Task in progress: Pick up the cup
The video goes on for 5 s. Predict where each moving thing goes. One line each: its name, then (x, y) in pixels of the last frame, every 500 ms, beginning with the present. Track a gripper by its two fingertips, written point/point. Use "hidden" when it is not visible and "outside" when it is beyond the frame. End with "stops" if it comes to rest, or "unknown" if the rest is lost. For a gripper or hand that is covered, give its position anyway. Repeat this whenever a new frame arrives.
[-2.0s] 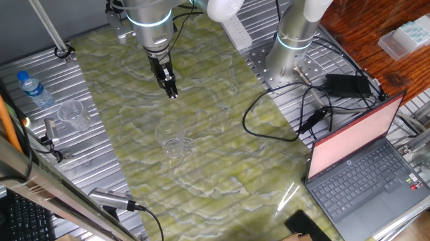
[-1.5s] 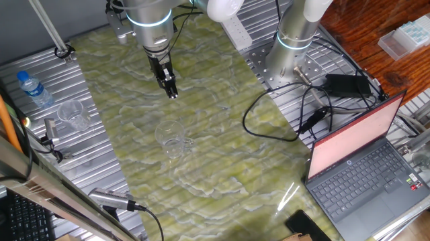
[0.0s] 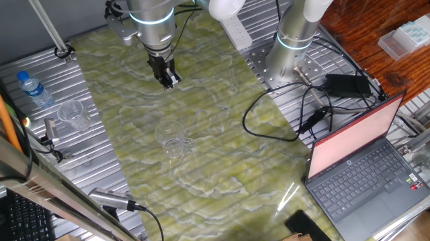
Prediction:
gripper: (168, 90)/(167, 88) (167, 89)/(167, 89) (167, 90)/(167, 90) (167, 90)/(167, 90) (166, 95)/(165, 94) (168, 101)/(164, 96) (172, 105)/(158, 89) (175, 106)/(156, 86) (174, 105)/(157, 89) stops

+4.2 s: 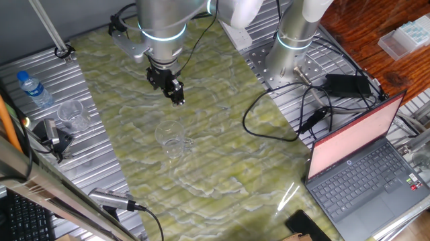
gripper: (175, 104)/(157, 89) (175, 104)/(156, 90) (174, 105)/(156, 91) (176, 105)/(157, 86) (179, 116)/(160, 96) (184, 129)/(165, 108) (186, 135)/(166, 114) (185, 138)/(164, 118) (181, 139)/(160, 118) (179, 138)/(158, 118) (179, 139)/(157, 122)

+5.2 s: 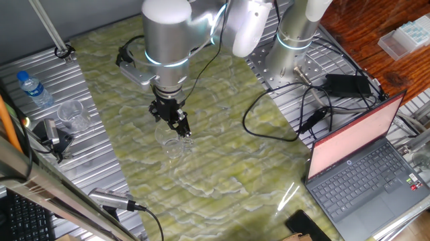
gripper: (180, 139)/(158, 121) (182, 139)/(159, 123) (183, 140)/(160, 124) (184, 142)/(160, 126) (185, 143)/(161, 127) (185, 143)/(161, 127) (184, 142)/(161, 126) (186, 139)/(161, 125) (189, 138)/(162, 125) stops

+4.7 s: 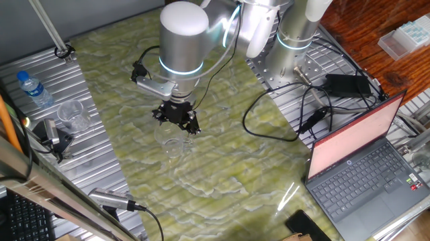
gripper: (189, 136)/(162, 124) (188, 134)/(160, 123) (183, 136)/(155, 125) (184, 139)/(155, 128) (182, 140)/(154, 130) stops

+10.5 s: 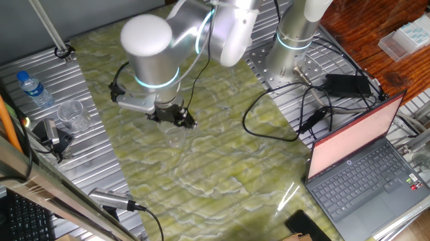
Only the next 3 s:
clear plastic cup with handle: (174, 128) (174, 127) (175, 126) (174, 124) (173, 117) (175, 111) (178, 105)
gripper: (186, 130)/(160, 124) (186, 129)/(160, 123) (187, 128)/(160, 123) (187, 127)/(160, 121) (187, 116)/(159, 111) (189, 109)/(161, 103) (191, 105)/(162, 98)

